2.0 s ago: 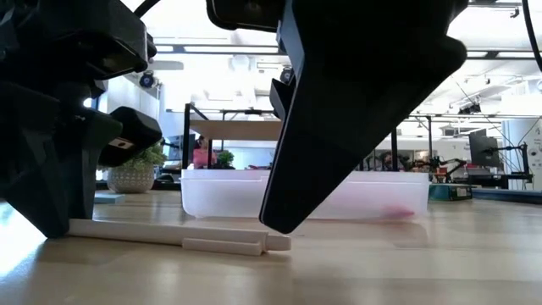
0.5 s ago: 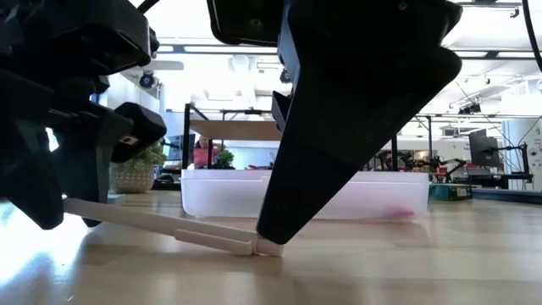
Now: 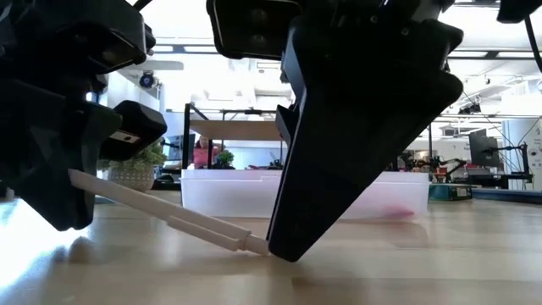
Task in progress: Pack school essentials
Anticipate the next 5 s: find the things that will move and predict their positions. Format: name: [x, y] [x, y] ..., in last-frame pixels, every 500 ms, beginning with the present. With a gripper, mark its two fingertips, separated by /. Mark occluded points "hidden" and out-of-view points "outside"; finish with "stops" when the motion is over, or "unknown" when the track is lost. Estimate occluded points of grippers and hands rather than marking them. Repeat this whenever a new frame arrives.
pale pink pen: [169, 213] [219, 167] [264, 130] [289, 131] [313, 133] [327, 210] stops
robot's left gripper: [75, 219]/[72, 219] [80, 210]/[76, 211] [199, 141]/[198, 140] [267, 141]/[266, 141] [268, 145]/[267, 142] [234, 133]/[231, 127] [164, 105]/[157, 100] [126, 103]/[119, 96] [109, 113]/[95, 110] [77, 127]/[62, 129] [89, 134]/[78, 133]
robot's right gripper: [287, 268]/[284, 262] [294, 159]/[290, 173] [302, 63]/[301, 76] [317, 67]/[320, 72] [320, 81]/[323, 84] [322, 83]/[325, 85] [319, 98]/[322, 98] [321, 103]/[323, 102] [320, 105]/[322, 104] [320, 105]/[322, 104] [310, 102]/[313, 101]

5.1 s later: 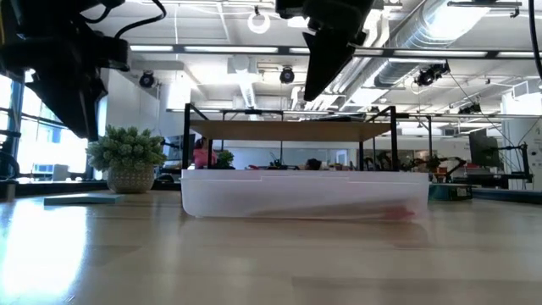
flat light blue box: [84, 199] [84, 199] [84, 199] [84, 199] [84, 199] [84, 199] [84, 199] [84, 199] [84, 199] [86, 192] [91, 189]
robot's left gripper: [93, 136]/[83, 134] [95, 141]/[87, 141] [102, 142]/[97, 143] [103, 144]/[97, 144] [116, 141]/[116, 140] [101, 155]/[95, 155] [94, 167]/[80, 169] [94, 186]/[78, 189] [94, 198]/[77, 203] [93, 200]/[80, 204] [95, 196]/[82, 200]
robot's right gripper: [308, 101]/[311, 100] [300, 98]/[304, 98] [297, 96]/[302, 97] [295, 95]/[299, 96] [295, 95]/[299, 96] [293, 95]/[298, 95] [293, 95]/[298, 95] [291, 94]/[296, 94] stops

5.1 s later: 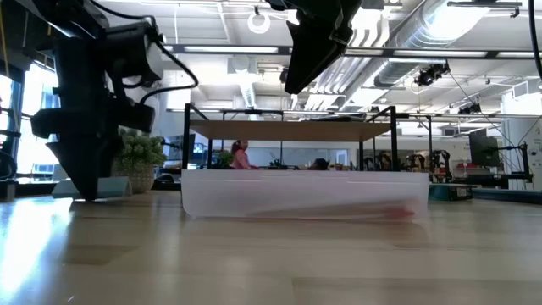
flat light blue box: [92, 188] [134, 160] [176, 132] [213, 125] [237, 126] [246, 142] [252, 204] [252, 209] stops
robot's left gripper: [101, 194]/[87, 197] [143, 160]/[127, 156] [193, 135]/[176, 130] [229, 135]/[218, 129] [252, 133]/[246, 125] [256, 135]/[249, 125] [259, 131]/[251, 121] [215, 142]/[190, 137] [175, 136]/[131, 125] [145, 106]/[101, 78] [144, 77]/[107, 42]
robot's right gripper: [288, 92]/[293, 93] [288, 92]/[293, 93] [285, 91]/[290, 92] [285, 90]/[290, 92] [285, 90]/[290, 92] [285, 90]/[290, 91] [285, 90]/[290, 91] [283, 90]/[289, 91] [278, 88]/[283, 89] [264, 79]/[271, 82] [257, 76]/[263, 79]

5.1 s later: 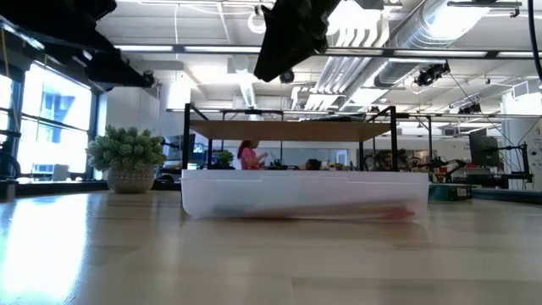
robot's left gripper: [145, 77]/[110, 42] [143, 85]/[120, 54] [143, 103]/[127, 79] [147, 104]/[137, 83] [147, 105]/[135, 92] [147, 106]/[139, 92] [144, 110]/[146, 94] stops
robot's right gripper: [257, 77]/[265, 81] [293, 57]/[299, 58] [334, 52]/[340, 51] [386, 81]/[395, 80] [417, 97]/[428, 98] [435, 111]/[445, 111] [444, 141]/[454, 141] [442, 161]/[451, 162] [444, 166]/[453, 166] [436, 166]/[462, 165] [442, 179]/[468, 173]

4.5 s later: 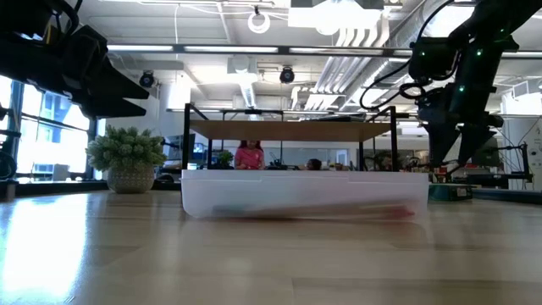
wooden shelf with black frame: [290, 147] [290, 147] [290, 147] [290, 147] [290, 147] [285, 147] [278, 147] stops
robot's right gripper: [436, 166]/[462, 165] [442, 179]/[468, 173] [438, 182]/[464, 175] [433, 162]/[465, 162] [400, 126]/[431, 132] [388, 121]/[418, 129] [373, 129]/[403, 137] [402, 131]/[433, 133] [427, 151]/[457, 150] [434, 169]/[464, 169] [429, 170]/[460, 170]

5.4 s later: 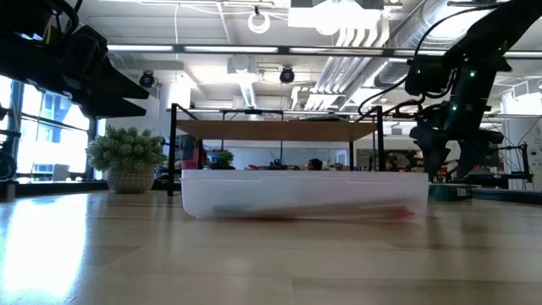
green and yellow crayon box: [445, 192] [445, 192] [445, 192] [442, 188] [433, 166] [420, 125] [408, 84] [377, 75] [345, 96] [328, 135] [332, 150]
robot's right gripper: [428, 180]/[460, 178] [430, 192]/[461, 188] [435, 202]/[465, 198] [438, 202]/[465, 198] [432, 175]/[459, 175] [423, 131]/[449, 139] [407, 87]/[427, 98] [384, 77]/[399, 91] [362, 105]/[370, 114] [356, 151]/[352, 154] [373, 168]/[363, 167]

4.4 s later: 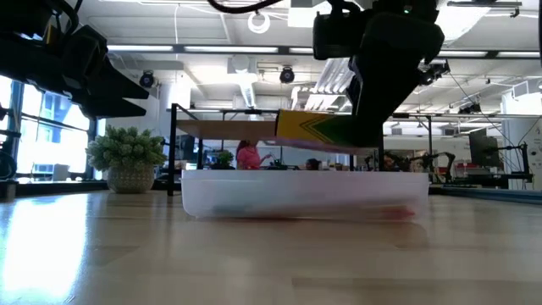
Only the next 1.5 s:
green and yellow crayon box: [327, 132] [331, 147] [336, 163] [340, 178]
robot's right gripper: [355, 145]/[352, 149] [373, 168]/[363, 167] [368, 165]/[362, 164] [322, 105]/[340, 110]

